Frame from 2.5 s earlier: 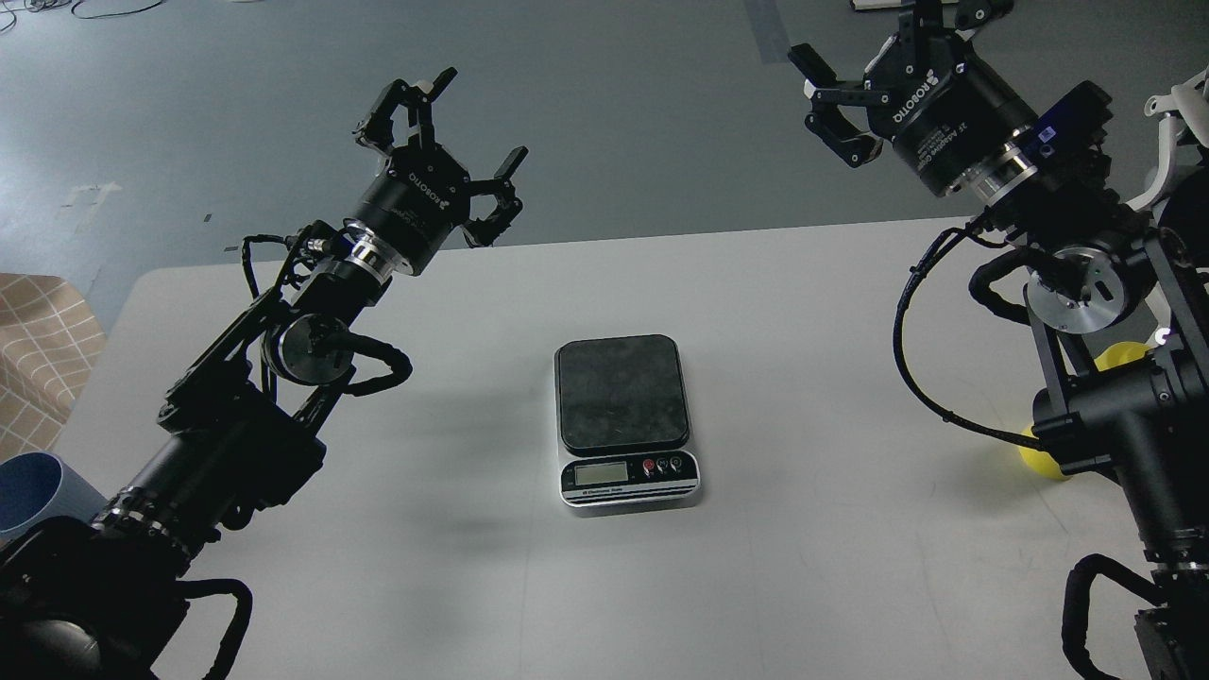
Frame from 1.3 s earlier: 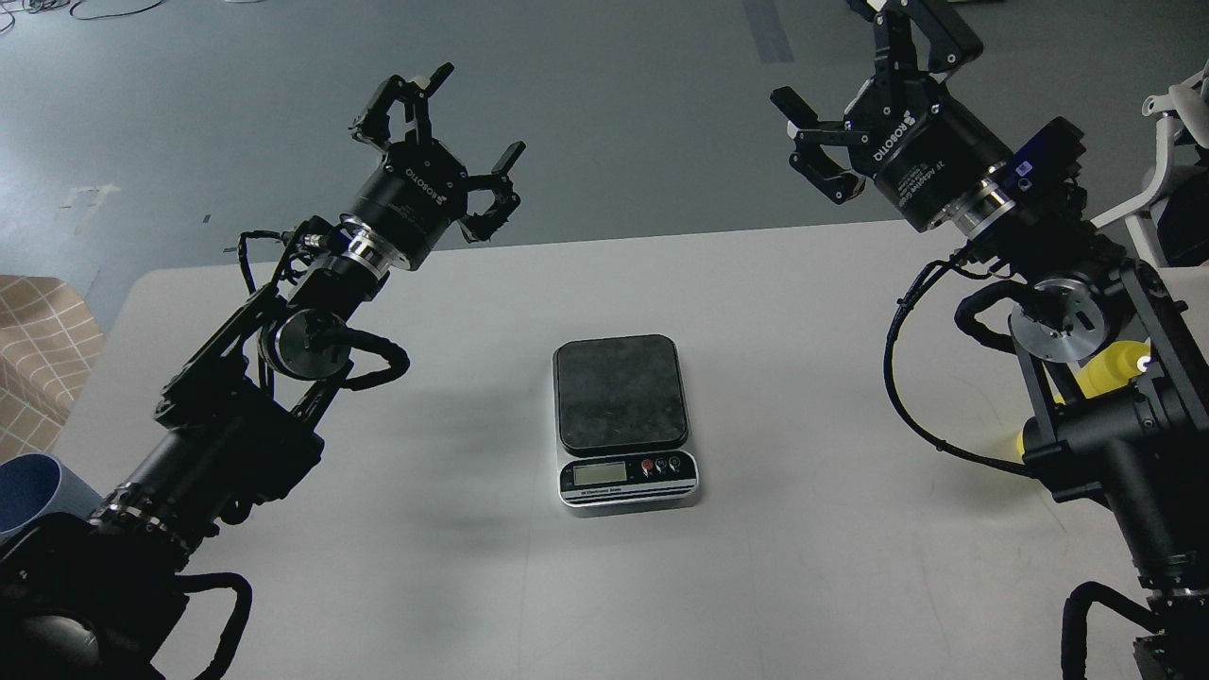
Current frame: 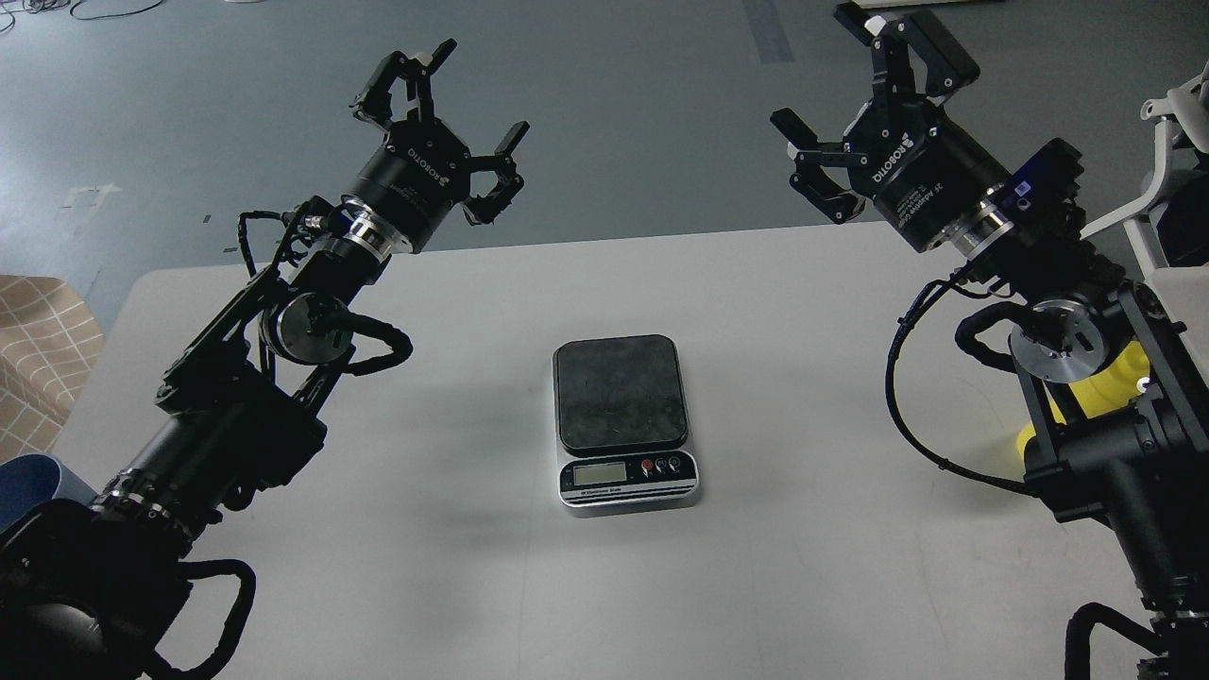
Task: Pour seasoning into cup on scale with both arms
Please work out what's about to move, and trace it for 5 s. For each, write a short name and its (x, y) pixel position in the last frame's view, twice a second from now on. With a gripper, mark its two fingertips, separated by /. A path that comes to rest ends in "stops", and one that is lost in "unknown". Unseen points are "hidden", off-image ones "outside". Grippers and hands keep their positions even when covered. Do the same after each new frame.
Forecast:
robot's left gripper: (450, 45)/(518, 119) (452, 50)/(520, 123) (457, 49)/(522, 123) (502, 28)/(543, 110) (512, 23)/(483, 70) (275, 84)/(213, 94) (137, 270)/(66, 271) (42, 329)/outside outside outside outside
robot's right gripper: (840, 13)/(778, 111) (841, 15)/(778, 112) (842, 17)/(779, 115) (847, 23)/(785, 119) (862, 25)/(799, 121) (875, 27)/(809, 122) (878, 35)/(812, 128) (881, 40)/(815, 132) (877, 48)/(813, 139) stops

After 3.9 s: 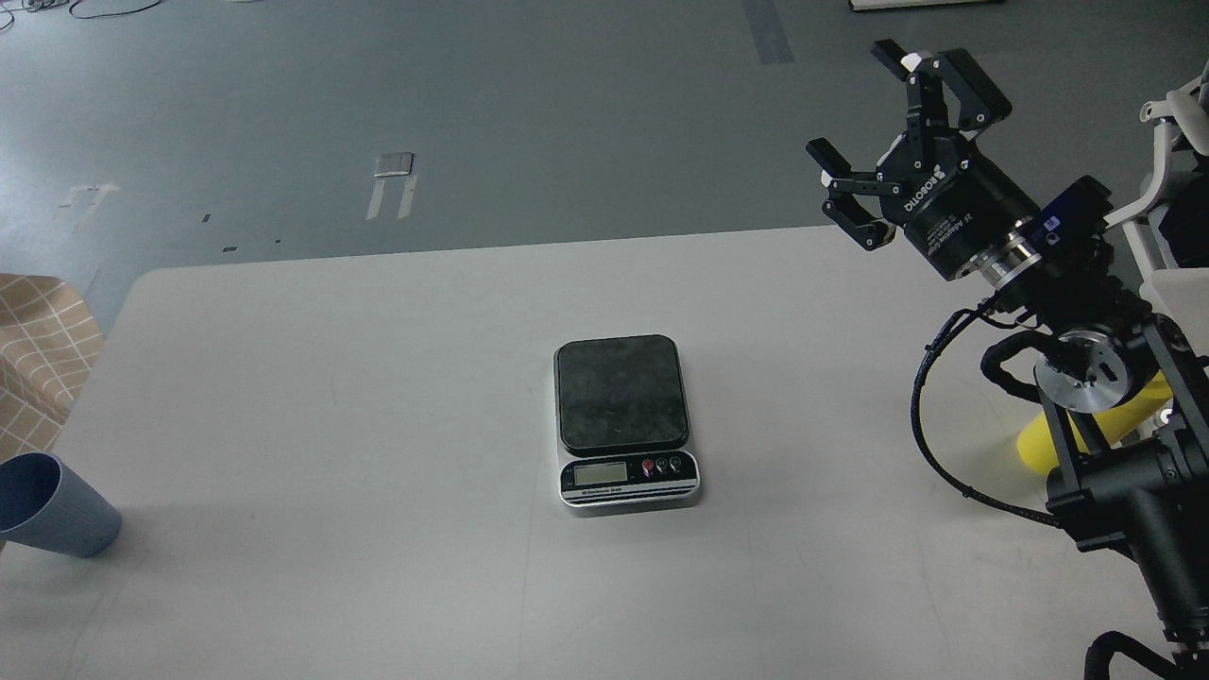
robot's left gripper: outside outside outside (29, 468)/outside (33, 472)/outside (26, 472)/outside (24, 471)/outside (22, 472)/outside (14, 472)/outside (10, 472)/outside (3, 472)/outside
robot's right gripper: (878, 47)/(814, 139) (877, 59)/(814, 149) (875, 55)/(812, 145) (873, 56)/(811, 146) (875, 59)/(813, 149) (875, 64)/(813, 153) (877, 76)/(815, 164) stops

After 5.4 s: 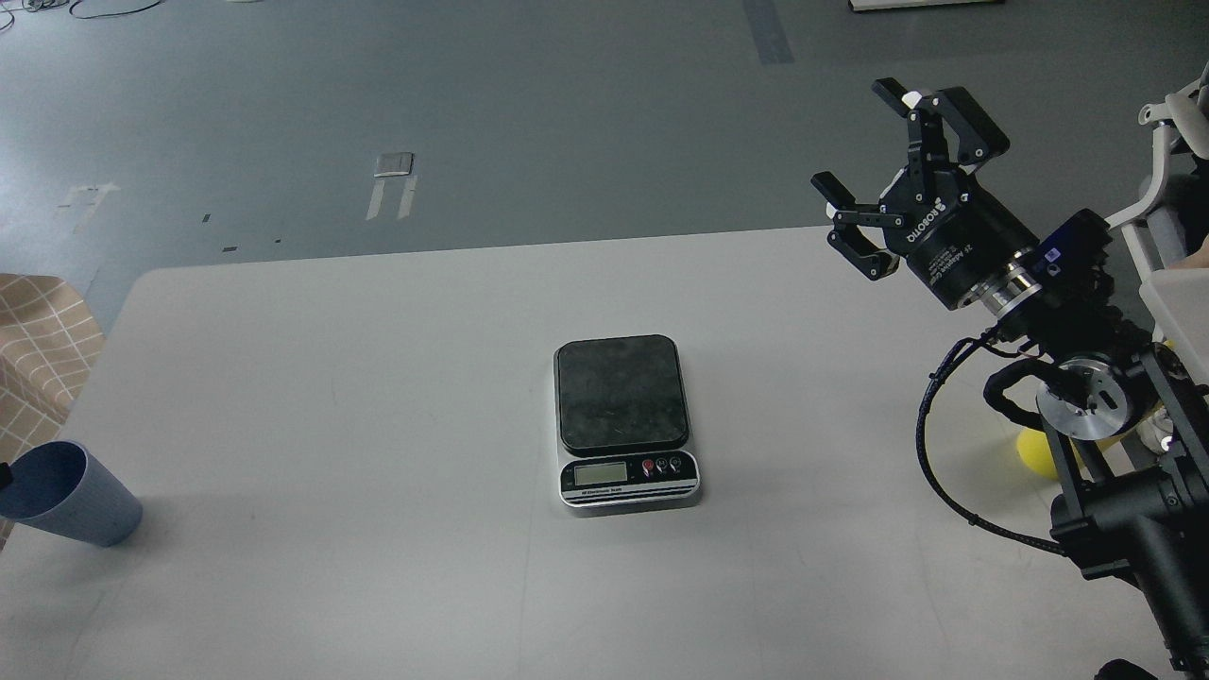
blue ribbed cup: (68, 493) (161, 414) (275, 348) (433, 327) (518, 324) (570, 334) (596, 344) (600, 344) (610, 345) (618, 348) (623, 357)
robot's left gripper: outside (12, 417)/(12, 417) (222, 314)/(222, 314) (388, 280)/(388, 280) (472, 250)/(472, 250) (557, 284)/(557, 284) (575, 293)/(575, 293) (583, 297)/(583, 297) (597, 296)/(597, 296) (599, 297)/(599, 297) (608, 305)/(607, 304)
robot's right gripper: (879, 85)/(818, 172) (878, 91)/(818, 177) (886, 86)/(824, 172) (903, 84)/(839, 170) (903, 85)/(840, 171) (916, 76)/(851, 163) (928, 73)/(861, 160) (936, 70)/(868, 157) (939, 72)/(871, 159) (946, 69)/(877, 156) (955, 68)/(885, 155)

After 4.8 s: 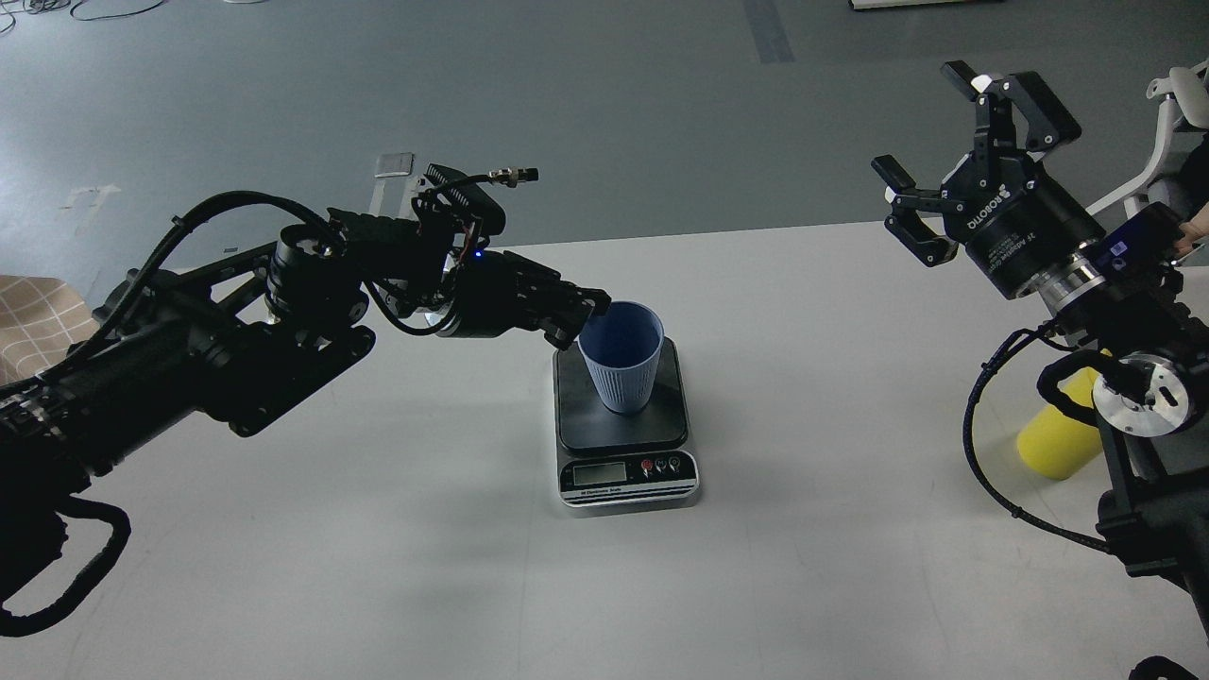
robot's left gripper: (605, 304)/(605, 304) (624, 322)/(608, 307) (629, 321)/(591, 288) (647, 173)/(604, 187) outside/(582, 46) outside/(577, 73) (541, 12)/(578, 92) (561, 20)/(597, 101) (584, 36)/(615, 115) (587, 54)/(617, 132) (586, 52)/(617, 130)
robot's right gripper: (948, 68)/(879, 155) (962, 66)/(892, 153) (974, 63)/(902, 151) (981, 70)/(911, 157) (980, 59)/(908, 149) outside/(929, 89) outside outside outside outside outside

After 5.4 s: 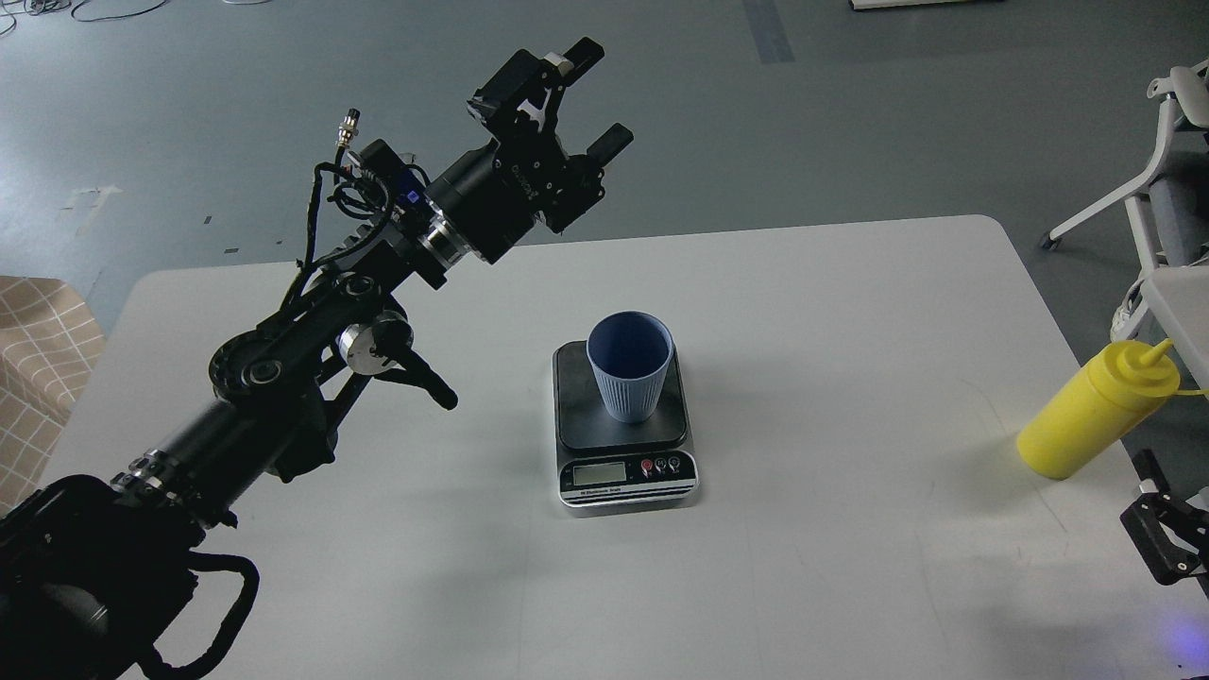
yellow squeeze bottle: (1096, 410) (1096, 410) (1096, 410) (1095, 409) (1094, 404) (1092, 402) (1079, 406) (1137, 385) (1183, 308) (1146, 84) (918, 64)
robot's left gripper: (590, 46)/(622, 125) (590, 47)/(622, 126) (597, 46)/(629, 125) (605, 41)/(637, 122) (602, 47)/(634, 127) (606, 47)/(639, 127) (593, 38)/(628, 119) outside/(585, 81) outside/(575, 66) outside/(552, 40) outside/(537, 28)
robot's right gripper: outside/(1156, 452) outside/(1111, 447) (1164, 410)/(1065, 421) (1136, 399)/(1043, 411) (1137, 382)/(1042, 395) (1132, 366)/(1041, 380) (1077, 387)/(1050, 393) (1099, 407)/(1097, 407) (1181, 300)/(1181, 300) (1153, 37)/(1153, 37) (888, 48)/(888, 48)

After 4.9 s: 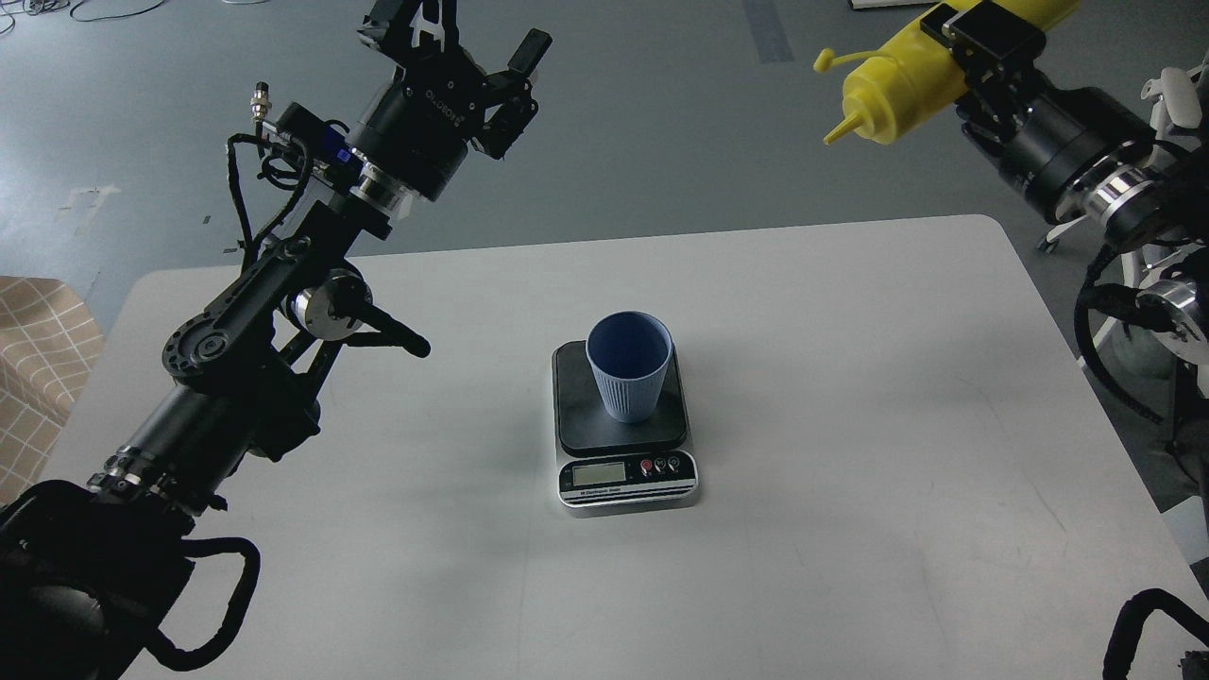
yellow squeeze bottle: (954, 53) (742, 120) (696, 146) (695, 200) (695, 215) (742, 111) (930, 43) (946, 185) (957, 279) (999, 333) (992, 353)
robot's left gripper: outside/(538, 28) outside/(532, 26) outside/(529, 22) outside/(524, 21) outside/(523, 18) outside/(522, 20) outside/(535, 35) (491, 10)/(539, 89) (486, 30)/(533, 106) (488, 43)/(534, 118) (492, 44)/(538, 119)
robot's right gripper: (934, 38)/(934, 38) (722, 118)/(722, 118) (665, 145)/(665, 145) (670, 201)/(670, 201) (672, 215)/(672, 215) (727, 94)/(727, 94) (905, 9)/(905, 9) (934, 184)/(934, 184) (934, 254)/(934, 255) (997, 319)/(991, 321) (984, 335)/(976, 337)

